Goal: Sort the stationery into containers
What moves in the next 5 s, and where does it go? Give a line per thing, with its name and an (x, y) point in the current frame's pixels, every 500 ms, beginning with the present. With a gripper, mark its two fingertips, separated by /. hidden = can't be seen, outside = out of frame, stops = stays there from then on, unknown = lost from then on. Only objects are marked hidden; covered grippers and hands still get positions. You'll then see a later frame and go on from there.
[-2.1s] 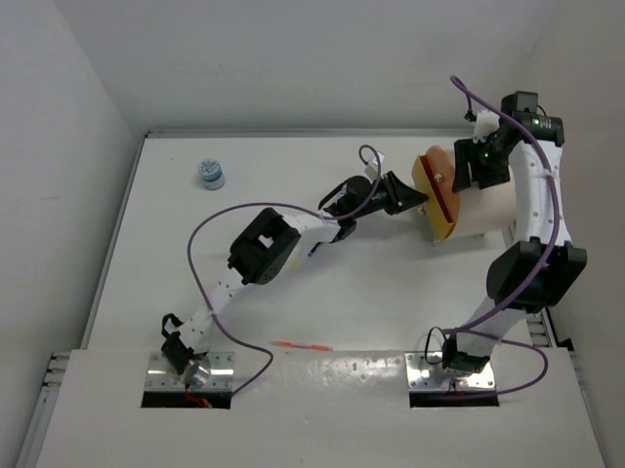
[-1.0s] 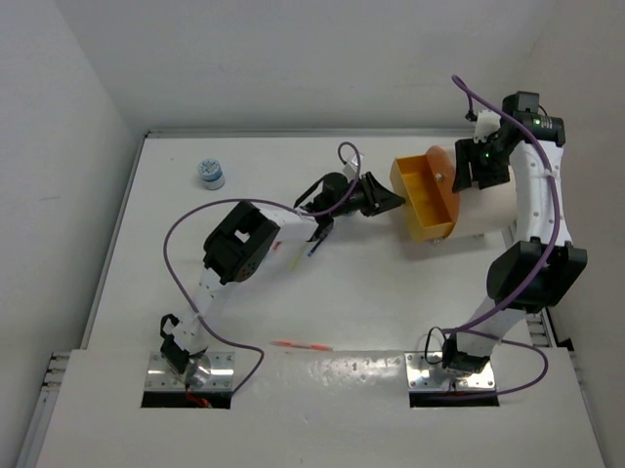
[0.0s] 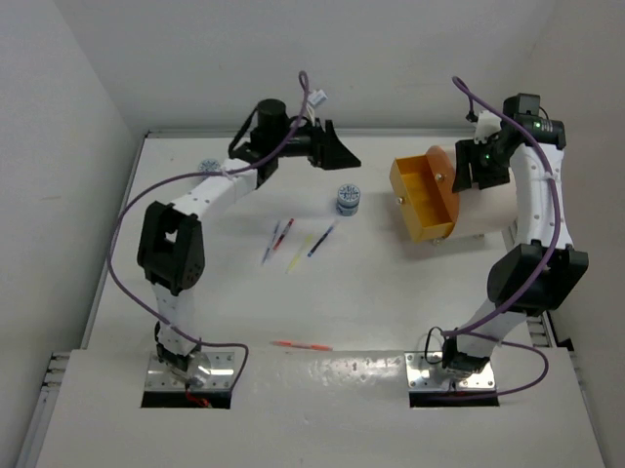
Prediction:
small blue patterned jar: (349, 200) (349, 200) (349, 200) (349, 200) (349, 200) (349, 200) (353, 202) (381, 119) (422, 169) (431, 194) (432, 206)
robot's left gripper: (345, 155)/(356, 161) (322, 167)/(340, 185) (327, 164)/(343, 190) (341, 179)/(356, 200) (346, 186)/(358, 201) (343, 191)/(356, 207) (346, 191)/(359, 205) (363, 111)/(380, 129) (415, 161)/(428, 182) (419, 181)/(430, 201) (421, 194)/(432, 214)

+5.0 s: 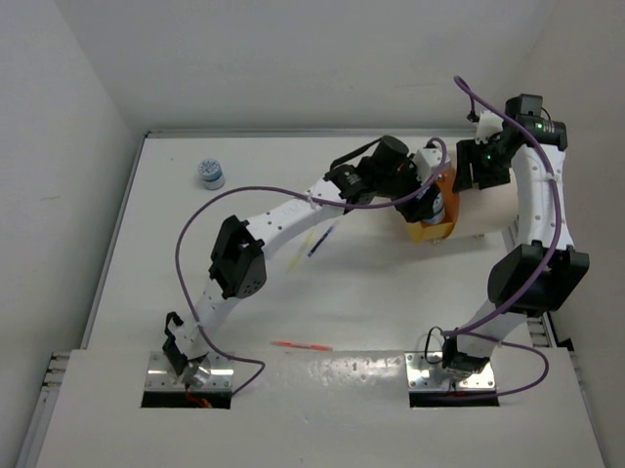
small blue patterned jar: (211, 174) (211, 174) (211, 174) (211, 174) (211, 174) (211, 174) (212, 174) (216, 173) (287, 160) (394, 150) (415, 158)
robot's left gripper: (421, 195)/(433, 214) (421, 194)/(432, 213) (419, 187)/(435, 213) (348, 106)/(372, 128) (182, 167)/(213, 173) (187, 175)/(214, 179) (200, 169)/(225, 173) (206, 170)/(224, 174) (307, 140)/(320, 151) (388, 143)/(398, 156) (409, 153)/(419, 168)

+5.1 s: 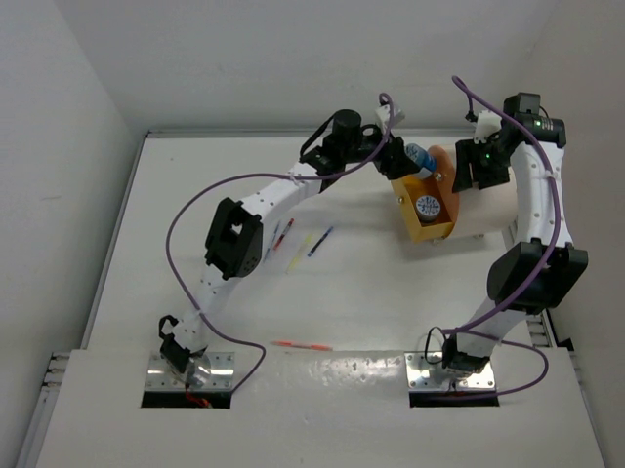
yellow drawer: (422, 198) (422, 198) (422, 198) (422, 198) (422, 198) (422, 198) (422, 198) (427, 198) (434, 197) stops
small blue patterned jar: (419, 160) (412, 165) (417, 175) (418, 178) (418, 178) (418, 178) (418, 178) (425, 177) hidden hidden hidden
robot's left gripper: (408, 153)/(418, 168) (402, 155)/(414, 173) (405, 160)/(419, 180) (405, 147)/(420, 165) (363, 156)/(373, 166) (385, 181)/(393, 193) (396, 191)/(400, 199) (410, 185)/(415, 194) (425, 190)/(430, 203) (434, 187)/(441, 203) (421, 168)/(430, 182)

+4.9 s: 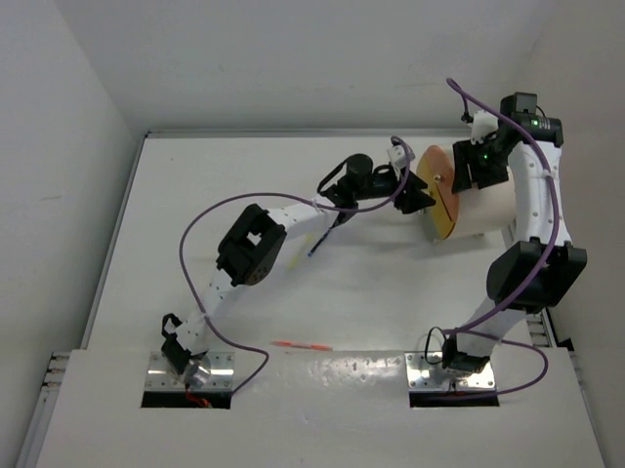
yellow drawer: (436, 199) (434, 199) (432, 200) (431, 200) (429, 201) (428, 203) (428, 207) stops
orange drawer: (443, 181) (442, 182) (440, 182) (439, 183) (437, 184) (436, 187) (435, 190) stops
robot's left gripper: (426, 184)/(433, 199) (413, 139)/(423, 153) (420, 134)/(430, 148) (433, 151)/(442, 166) (436, 148)/(449, 168) (436, 150)/(447, 168) (435, 151)/(447, 168) (435, 152)/(447, 168) (438, 155)/(450, 175) (440, 159)/(452, 177) (440, 160)/(452, 177)
robot's right gripper: (455, 192)/(474, 189) (452, 192)/(474, 188) (453, 192)/(473, 187) (451, 191)/(469, 187) (449, 191)/(467, 187) (448, 191)/(467, 186) (449, 193)/(468, 189) (449, 203)/(468, 198) (443, 203)/(468, 198) stops

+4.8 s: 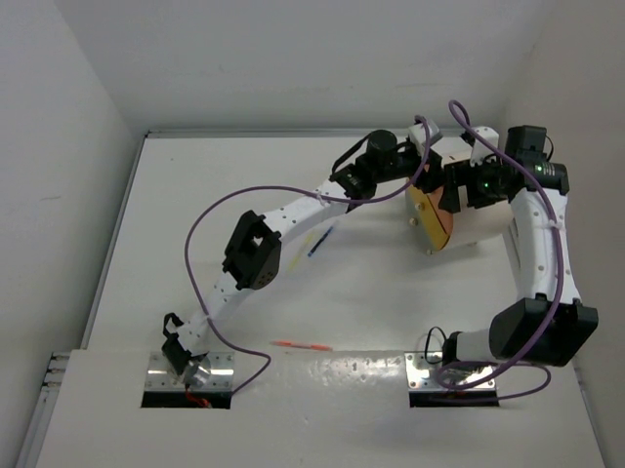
robot's left gripper: (440, 160)/(451, 177) (440, 160)/(452, 177) (435, 156)/(449, 176) (392, 140)/(401, 151) (400, 185)/(407, 201) (407, 184)/(413, 201) (409, 188)/(415, 206) (423, 178)/(428, 200) (430, 184)/(435, 202) (430, 181)/(435, 195) (432, 180)/(438, 194)
robot's right gripper: (442, 205)/(471, 198) (449, 195)/(479, 189) (447, 195)/(475, 191) (457, 175)/(473, 175) (465, 182)/(481, 183) (485, 162)/(516, 164) (491, 169)/(521, 171) (487, 171)/(515, 172) stops

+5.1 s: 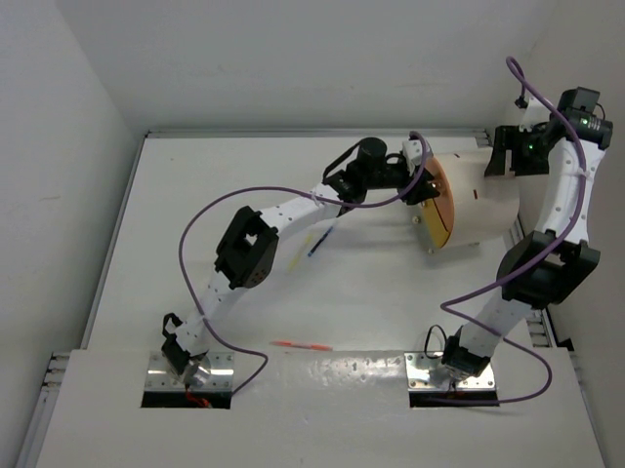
orange drawer: (438, 192) (438, 192) (436, 192) (431, 193) (425, 194) stops
robot's left gripper: (433, 178)/(439, 193) (434, 182)/(438, 190) (429, 184)/(432, 190) (415, 184)/(418, 190) (402, 184)/(405, 191) (396, 186)/(400, 196) (388, 175)/(402, 199) (339, 126)/(364, 150) (312, 262)/(311, 281) (296, 327)/(292, 344) (312, 338)/(308, 355)
robot's right gripper: (488, 174)/(514, 174) (488, 174)/(514, 174) (490, 174)/(514, 174) (491, 174)/(515, 174) (491, 174)/(515, 174) (493, 176)/(517, 177) (493, 177)/(518, 178) (497, 165)/(528, 167) (480, 180)/(513, 179) (475, 199)/(509, 199) (477, 200)/(511, 200)

